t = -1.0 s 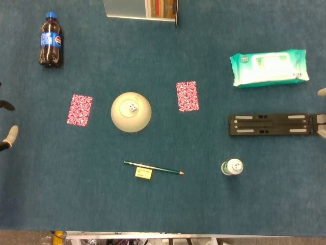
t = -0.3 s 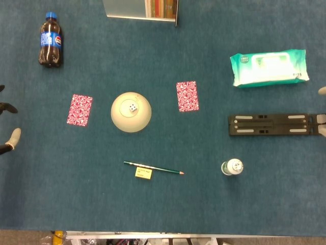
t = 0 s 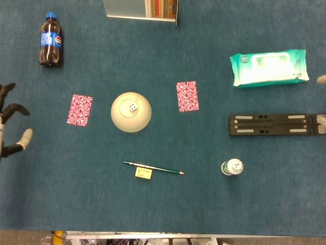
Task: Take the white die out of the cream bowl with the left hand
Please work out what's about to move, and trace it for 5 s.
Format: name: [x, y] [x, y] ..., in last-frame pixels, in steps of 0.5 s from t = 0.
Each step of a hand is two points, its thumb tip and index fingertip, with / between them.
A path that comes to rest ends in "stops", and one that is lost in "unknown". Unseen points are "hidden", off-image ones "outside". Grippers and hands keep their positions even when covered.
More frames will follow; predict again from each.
left robot hand: [30, 130]/[29, 114] [79, 131]/[82, 113] [103, 125]/[105, 107] [111, 118]/[113, 101] [121, 113]/[122, 96] [130, 110]/[126, 96] [134, 112]/[127, 100] [138, 114]/[132, 101] [139, 113]/[133, 100] [135, 111]/[130, 100] [134, 112]/[129, 103]
right robot hand: [318, 119]/[318, 80] [319, 109]/[319, 69] [324, 107]/[325, 68] outside outside outside outside outside outside outside outside

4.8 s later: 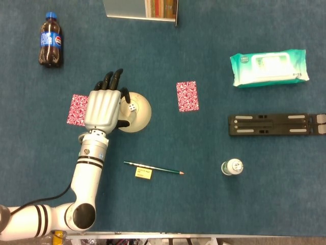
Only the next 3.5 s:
white die: [132, 107] [132, 107] [131, 107] [126, 102] [106, 101] [103, 89] [153, 78] [191, 81]
left robot hand: [134, 112]/[129, 103] [133, 111]/[129, 103] [133, 112]/[130, 103] [127, 106]/[124, 98] [108, 105]/[104, 96] [103, 97]/[94, 72] [89, 104]/[78, 71] [72, 114]/[62, 86]

